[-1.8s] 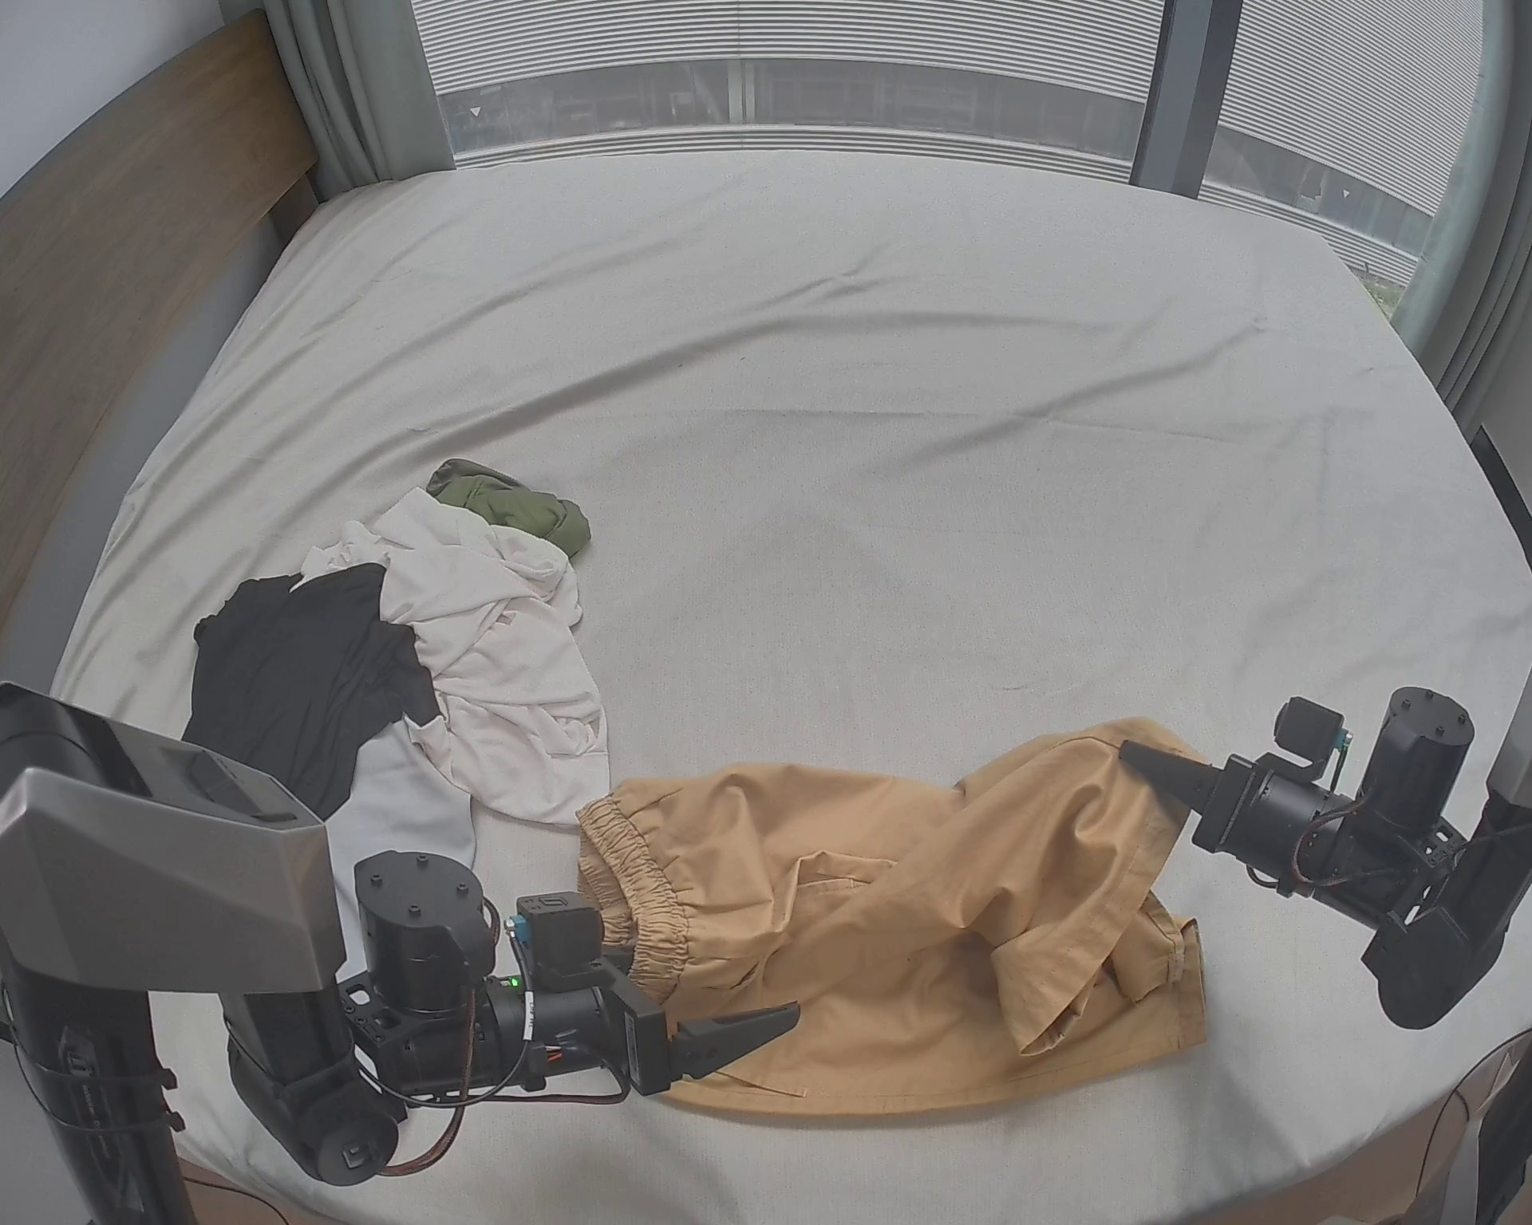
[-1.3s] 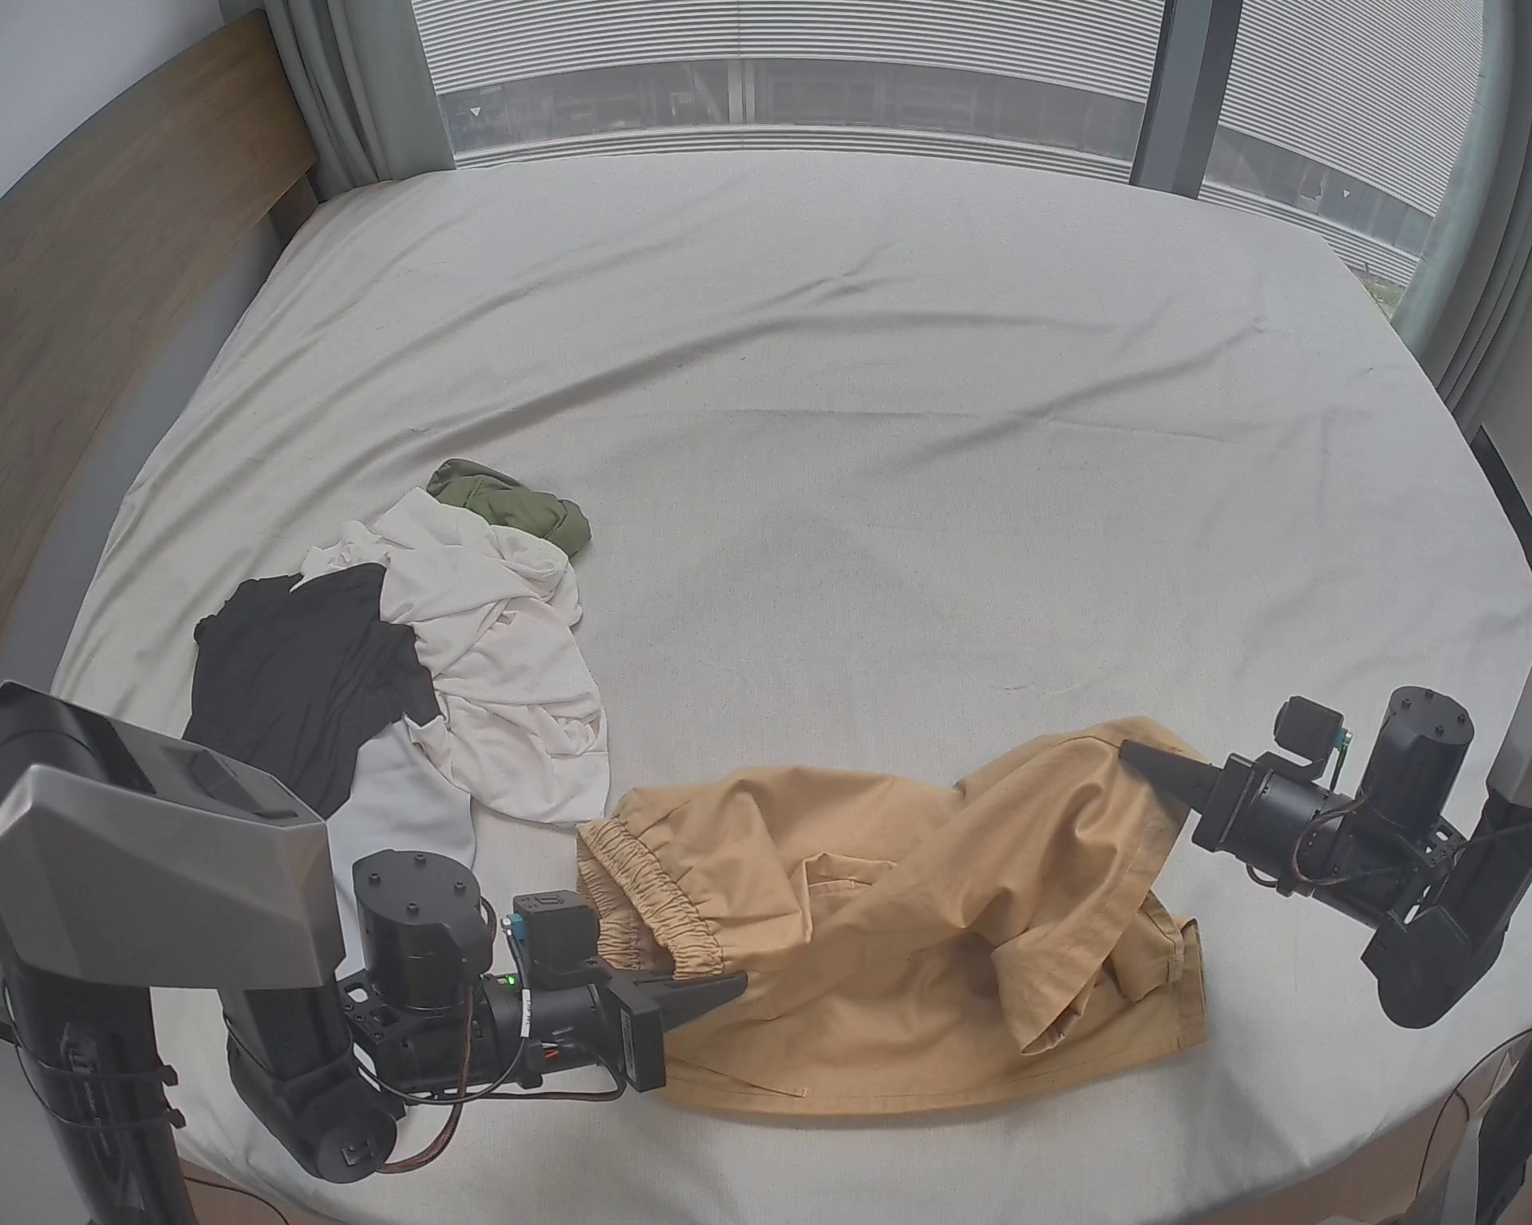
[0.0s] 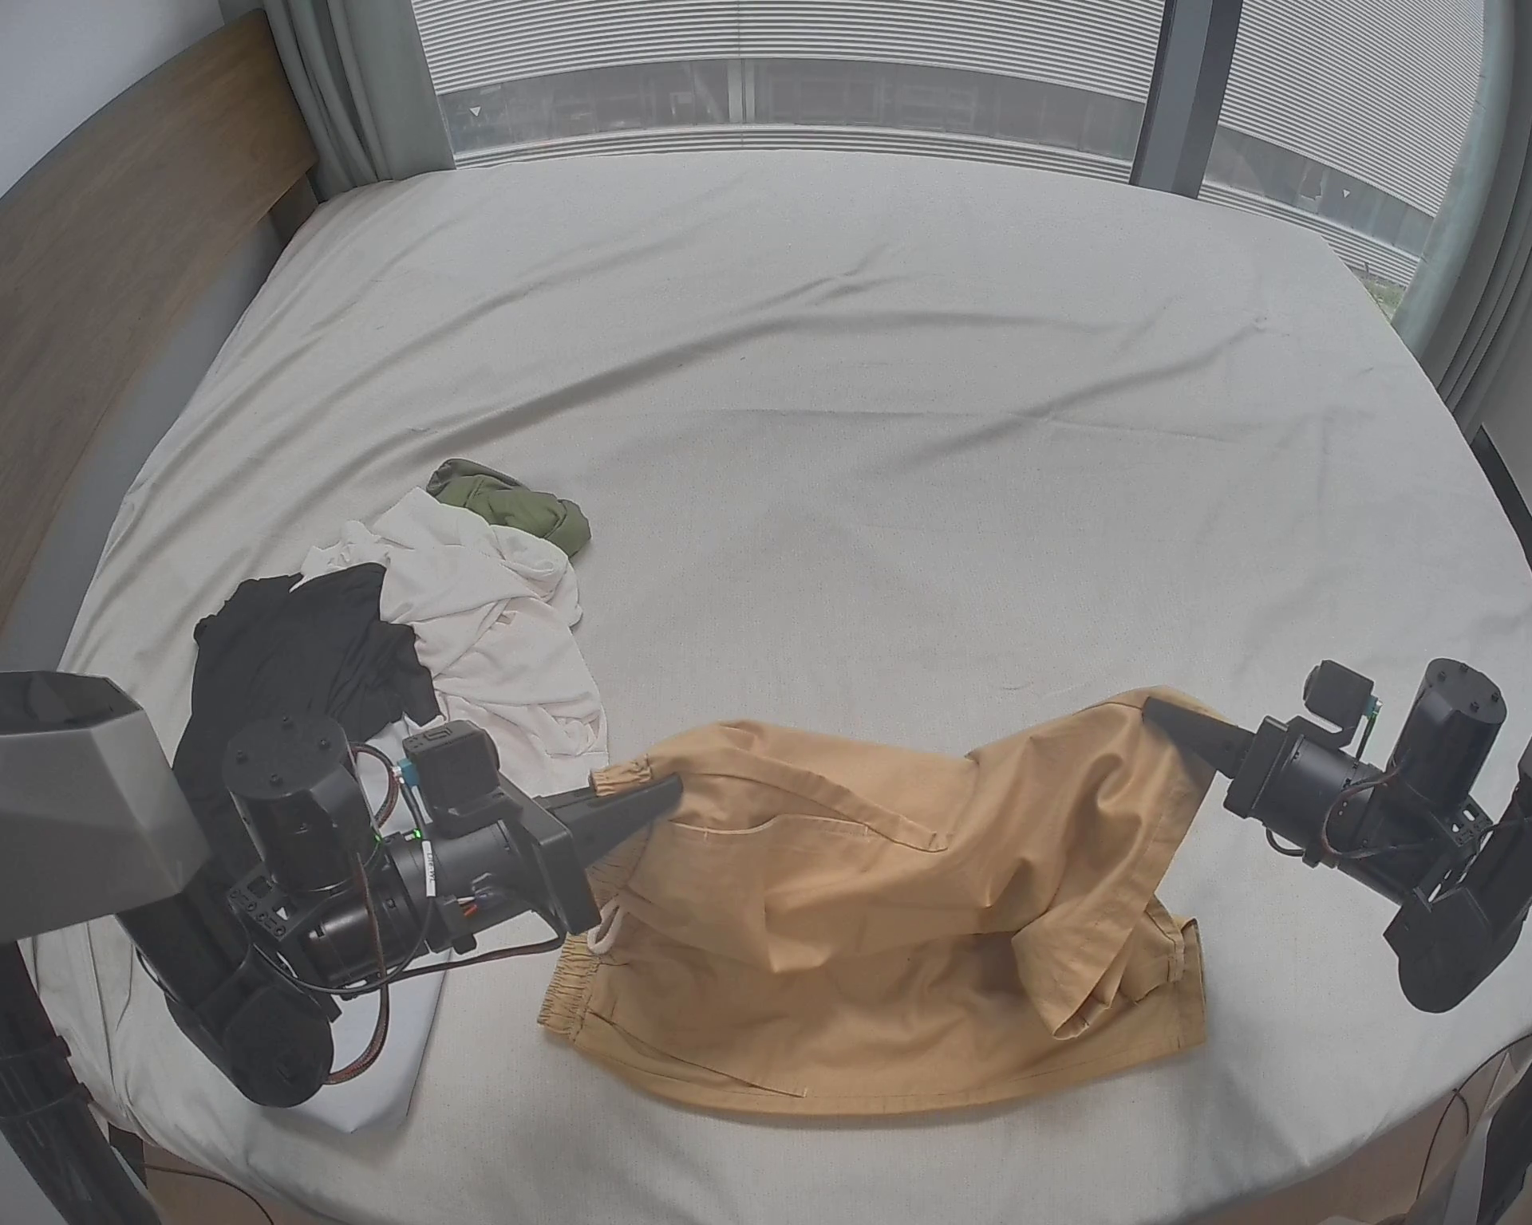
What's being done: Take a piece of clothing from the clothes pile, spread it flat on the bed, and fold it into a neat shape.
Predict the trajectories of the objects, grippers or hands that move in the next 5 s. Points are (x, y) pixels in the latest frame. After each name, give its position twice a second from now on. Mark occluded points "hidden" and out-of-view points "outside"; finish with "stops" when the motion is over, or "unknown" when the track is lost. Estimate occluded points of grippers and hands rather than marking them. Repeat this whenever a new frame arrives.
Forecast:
tan drawstring shorts: (886, 912) (892, 891) (899, 871) (902, 853) (900, 836) (897, 819) (896, 802) (899, 786) stops
robot's left gripper: (635, 792) (616, 766) (591, 729) (554, 700) (524, 661) (498, 637) (481, 632) (468, 617) (464, 616) (457, 616) (470, 627)
robot's right gripper: (1183, 713) (1207, 675) (1233, 639) (1249, 615) (1270, 594) (1286, 574) (1303, 551) (1320, 526) (1341, 501) (1344, 500) (1332, 507)

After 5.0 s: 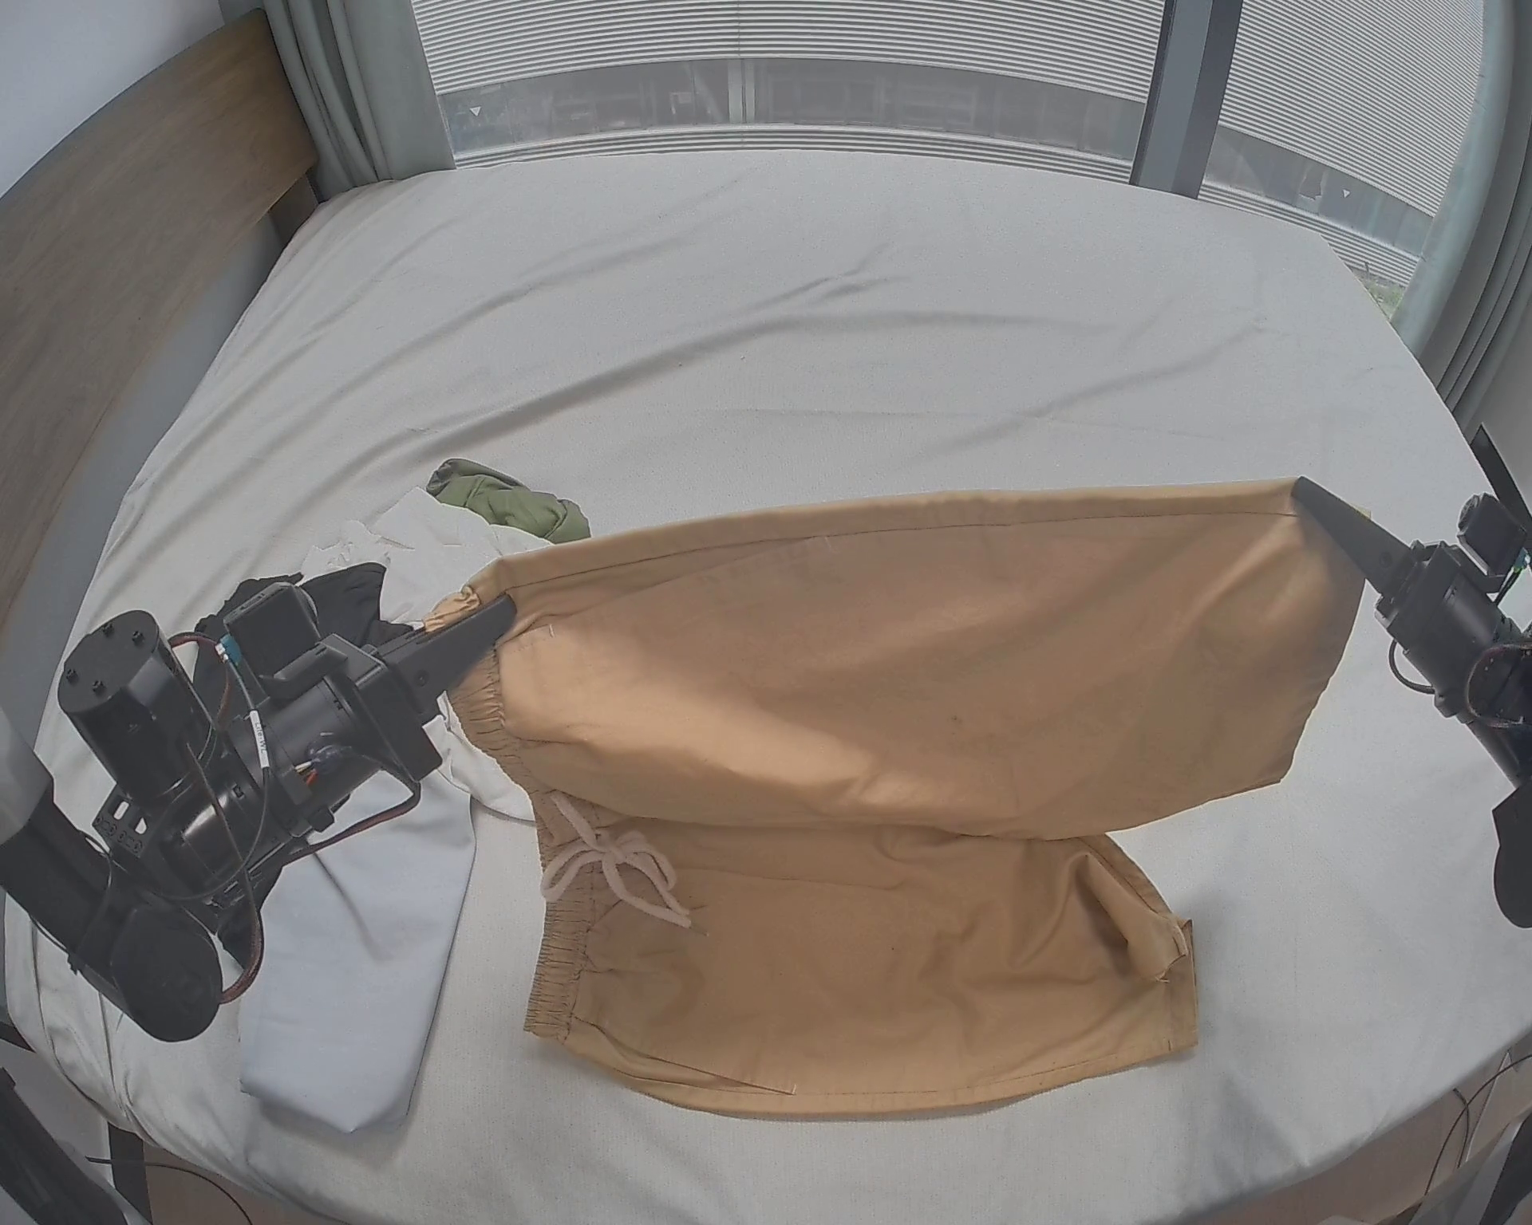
tan drawstring shorts: (900, 775) (892, 770) (887, 773) (885, 778) (881, 780) (874, 787) (866, 790) (868, 803) (869, 816) stops
robot's left gripper: (470, 627) (491, 611) (515, 581) (542, 587) (537, 575) (531, 580) (533, 570) (517, 600) (502, 681) (497, 701) (500, 706)
robot's right gripper: (1332, 507) (1290, 489) (1252, 483) (1224, 483) (1203, 485) (1189, 495) (1191, 499) (1216, 572) (1261, 663) (1273, 733) (1258, 795)

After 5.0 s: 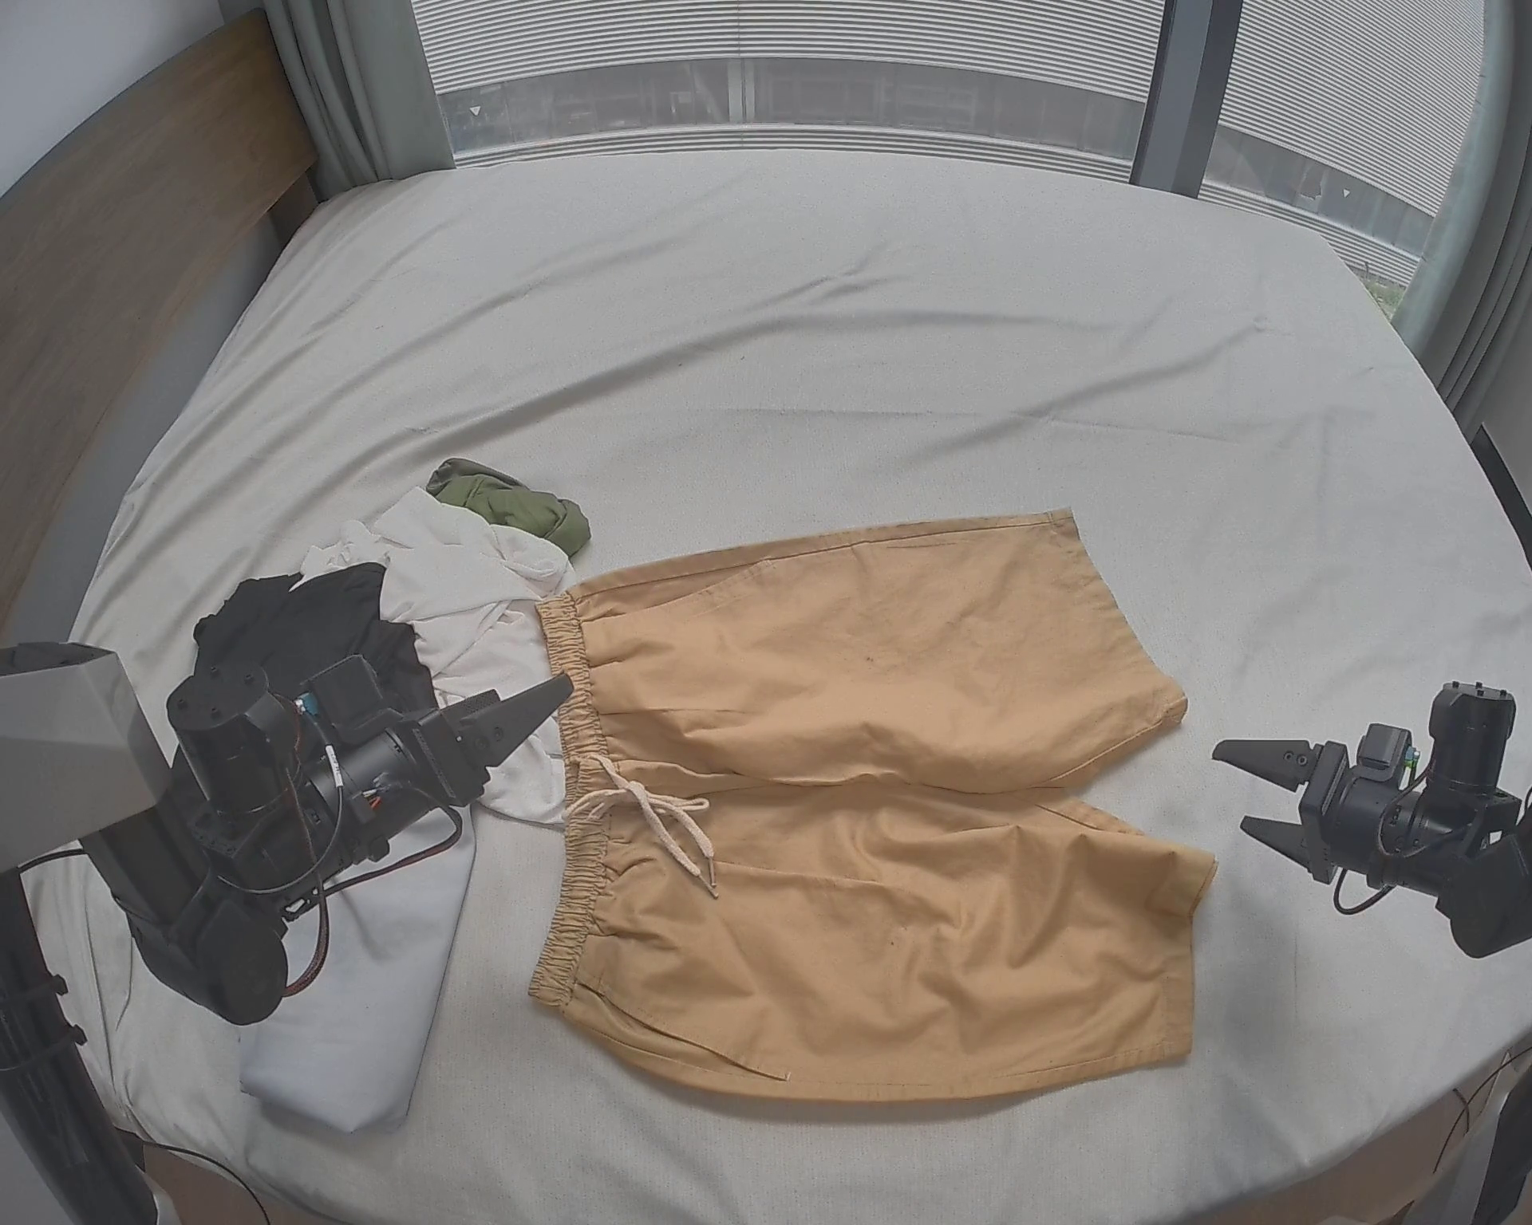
robot's left gripper: (500, 706) (504, 715) (507, 719) (508, 720) (514, 725) (517, 735) (532, 823) (528, 907) (538, 961) (545, 1001) (556, 1000)
robot's right gripper: (1258, 795) (1244, 821) (1228, 841) (1220, 823) (1229, 747) (1221, 761) (1251, 735) (1266, 702) stops

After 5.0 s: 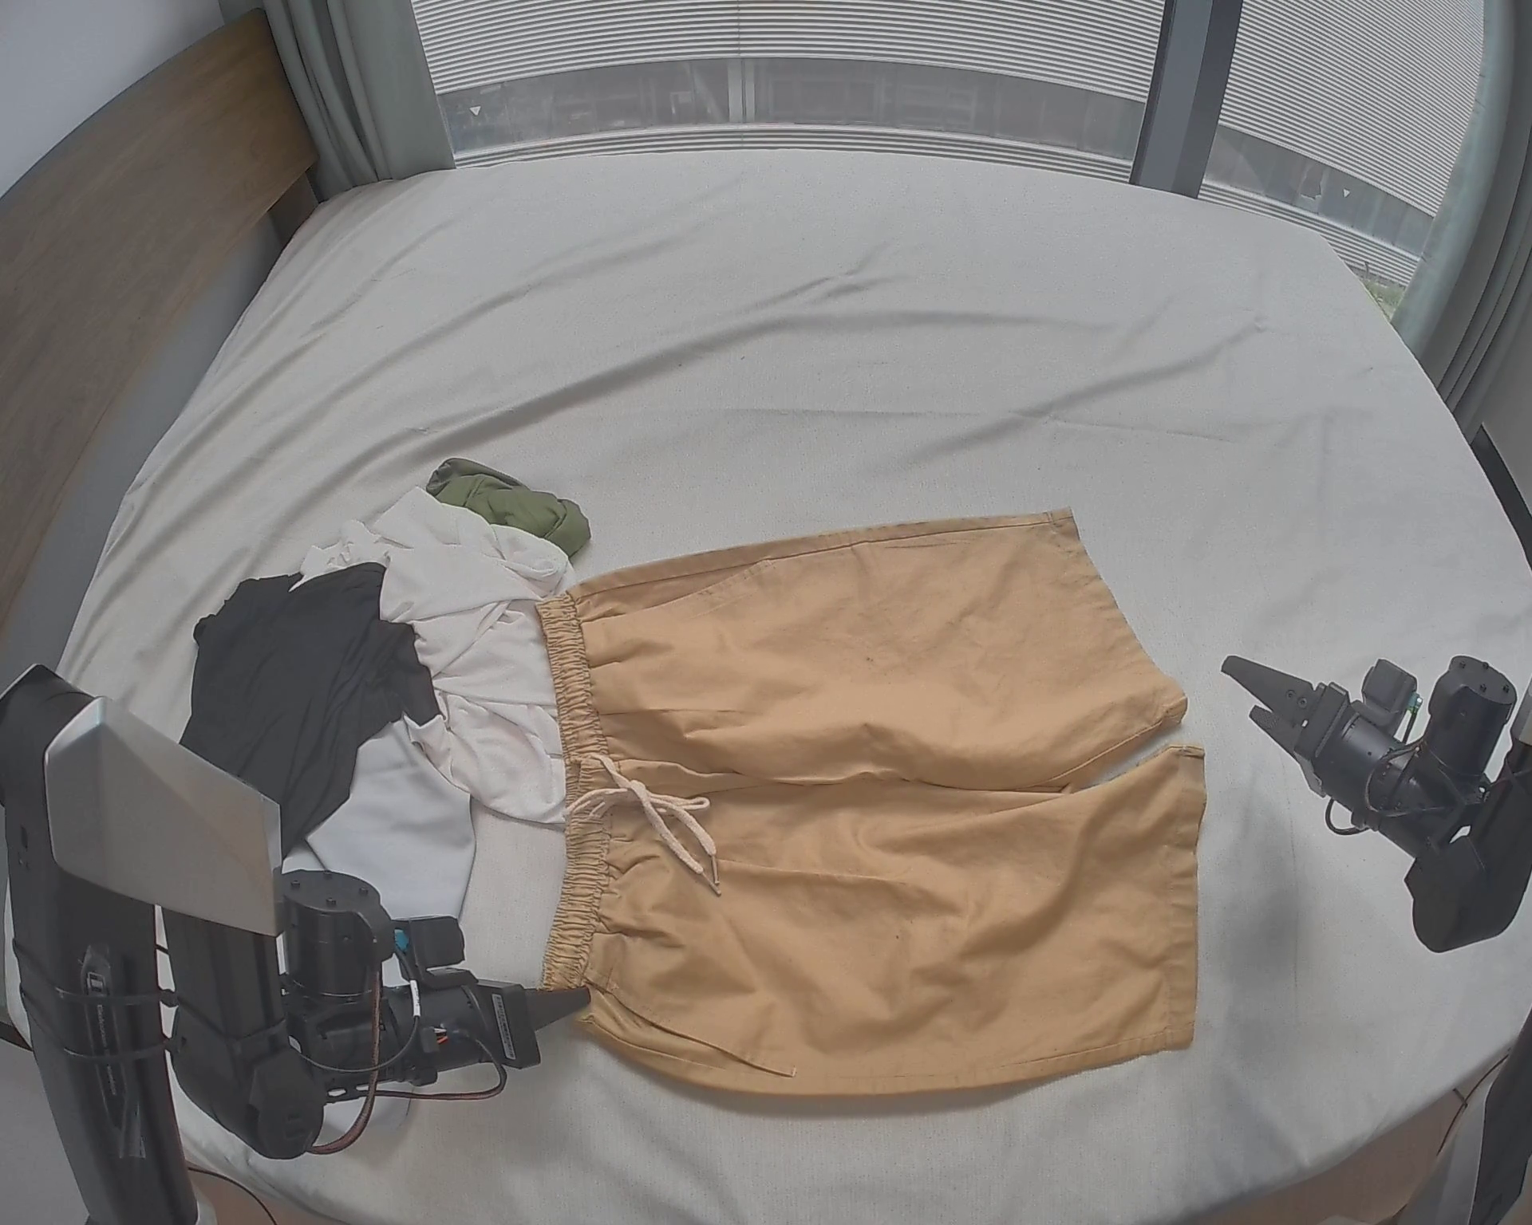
tan drawstring shorts: (874, 809) (875, 810) (876, 811) (876, 811) (876, 811) (876, 811) (877, 814) (878, 830) (878, 842) (875, 863) (870, 882)
robot's left gripper: (556, 1000) (558, 1000) (566, 1003) (576, 1007) (577, 1008) (577, 1007) (574, 1011) (544, 1043) (537, 1062) (529, 1088) (516, 1120)
robot's right gripper: (1266, 698) (1246, 756) (1227, 911) (1223, 999) (1205, 1027) (1191, 1028) (1192, 1037) (1206, 1066) (1214, 1081) (1219, 1105) (1226, 1120)

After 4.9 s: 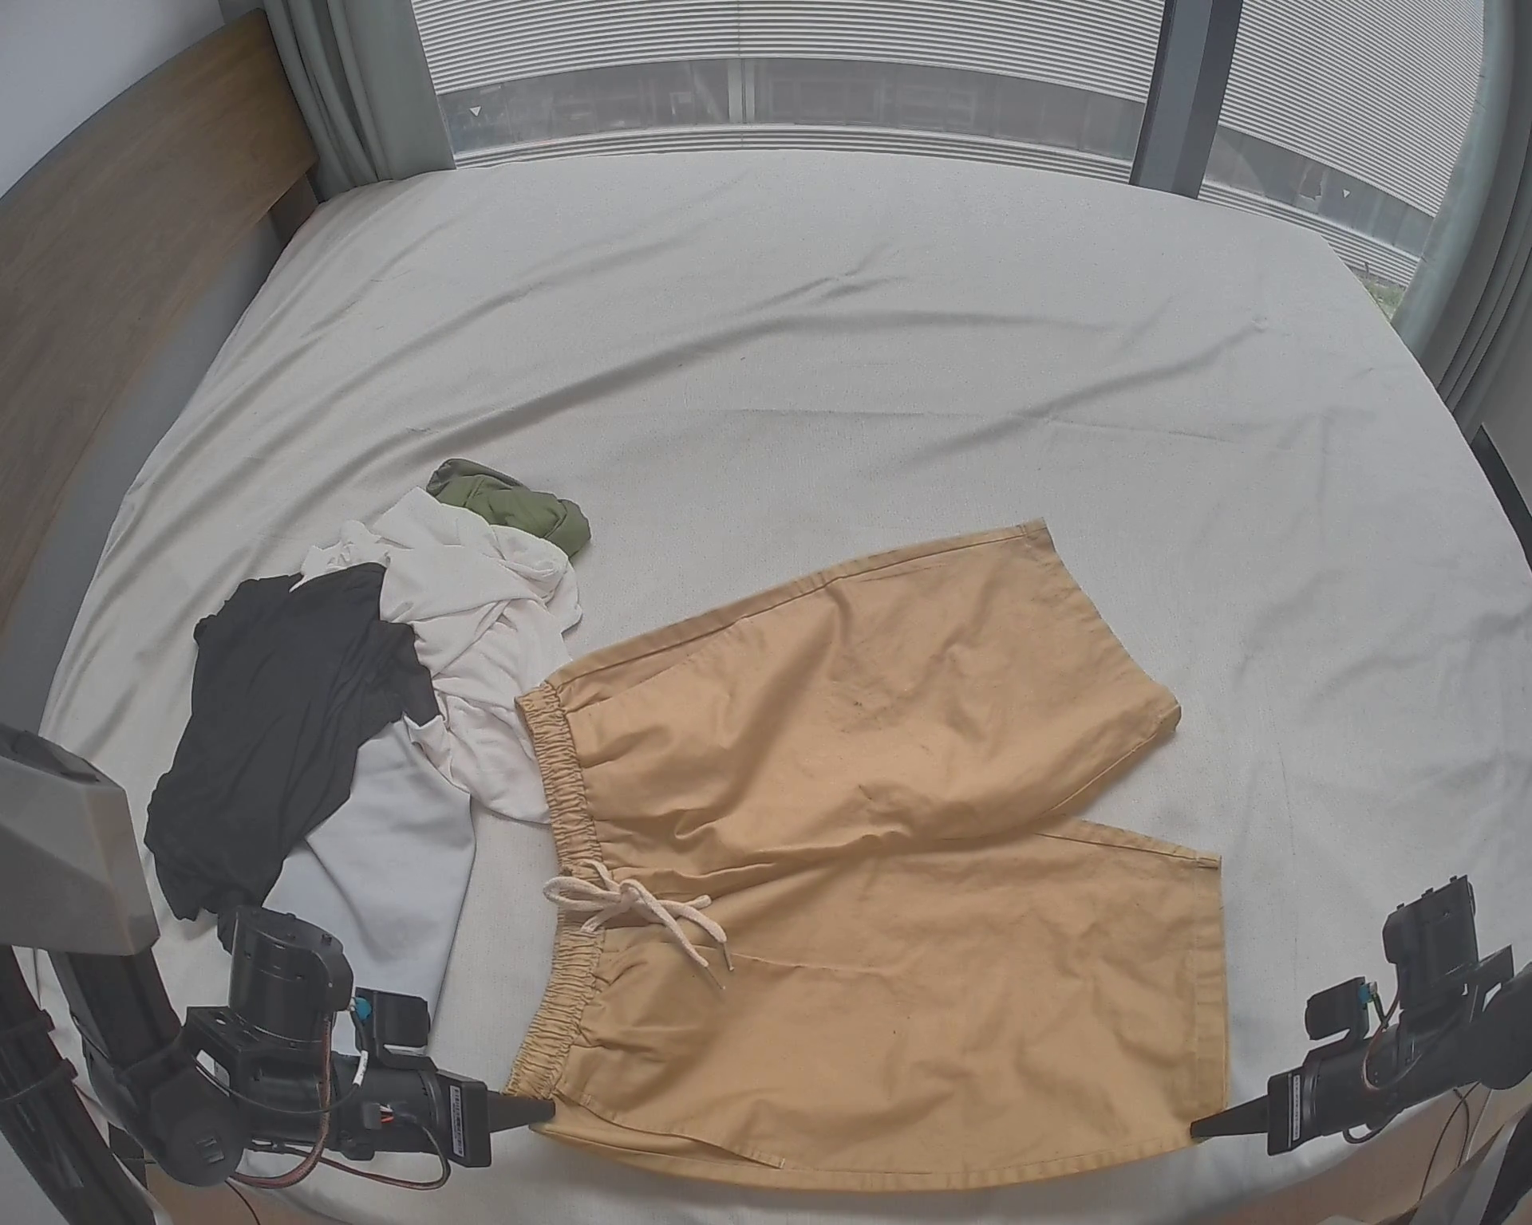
tan drawstring shorts: (871, 881) (866, 888) (862, 895) (862, 848) (862, 803) (870, 772) (875, 758) (875, 753) (871, 747) (864, 742) (855, 739)
robot's left gripper: (518, 1112) (504, 1138) (510, 1091) (518, 984) (523, 940) (521, 910) (514, 878) (504, 856) (501, 846) (490, 821) (492, 809)
robot's right gripper: (1224, 1119) (1226, 1126) (1236, 1072) (1259, 927) (1271, 786) (1259, 707) (1247, 646) (1222, 607) (1191, 570) (1168, 542) (1134, 532)

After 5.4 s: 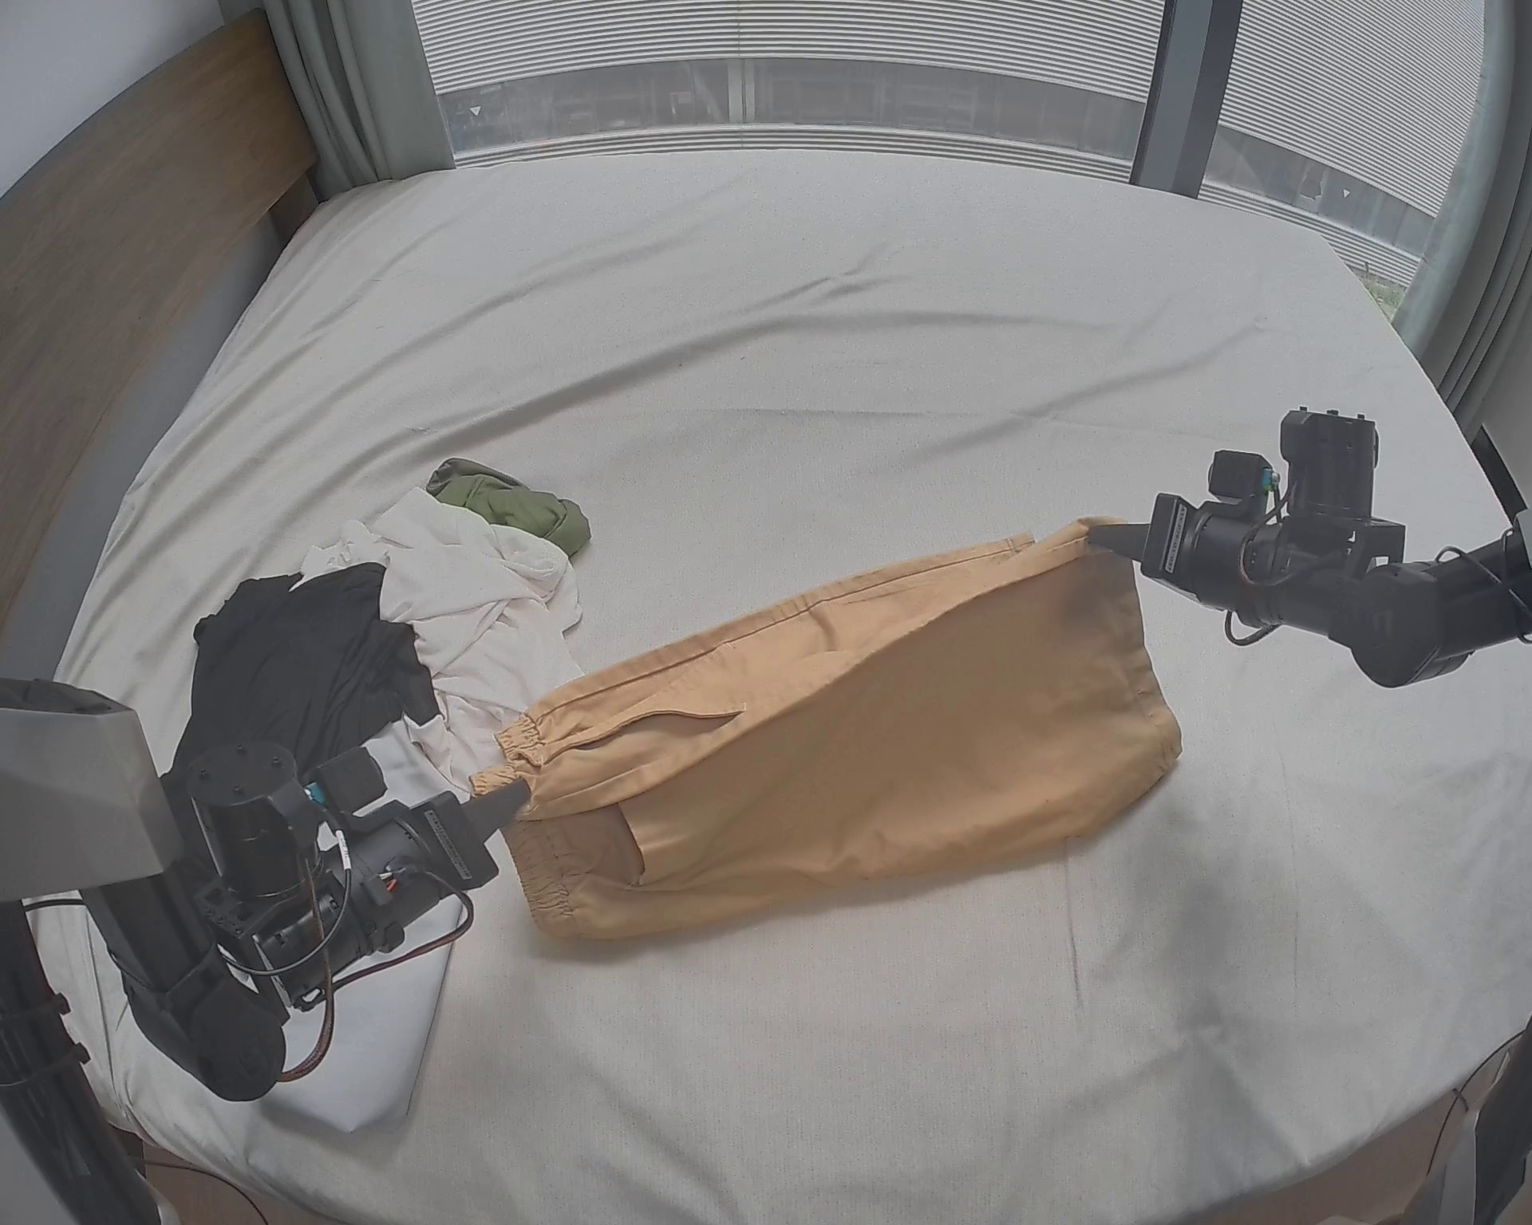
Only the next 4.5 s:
robot's left gripper: (498, 802) (497, 779) (497, 777) (489, 761) (475, 740) (496, 752) (530, 780) (538, 799) (534, 795) (528, 789)
robot's right gripper: (1118, 535) (1107, 529) (1104, 524) (1103, 524) (1108, 529) (1155, 599) (1184, 687) (1175, 734) (1168, 753) (1140, 768)

